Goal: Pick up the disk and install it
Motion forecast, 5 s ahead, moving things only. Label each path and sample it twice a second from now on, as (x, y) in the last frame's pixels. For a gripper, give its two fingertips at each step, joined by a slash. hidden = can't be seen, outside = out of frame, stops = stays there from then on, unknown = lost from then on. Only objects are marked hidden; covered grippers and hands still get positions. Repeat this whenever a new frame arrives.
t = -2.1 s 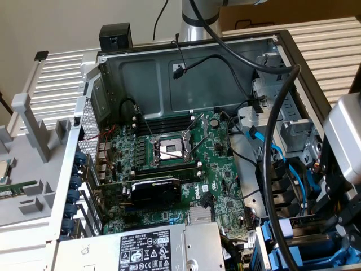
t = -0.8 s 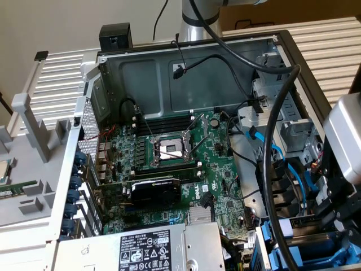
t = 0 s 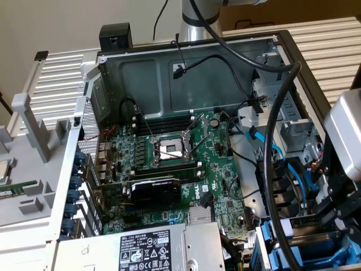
black two-finger gripper: (315, 213)/(321, 225) (313, 213)/(319, 224) (312, 213)/(318, 224) (312, 213)/(318, 225) (312, 213)/(317, 225) (311, 213)/(317, 225) (311, 213)/(317, 225) (311, 213)/(317, 226) (311, 213)/(316, 226) (309, 212)/(315, 225) (308, 212)/(314, 224)

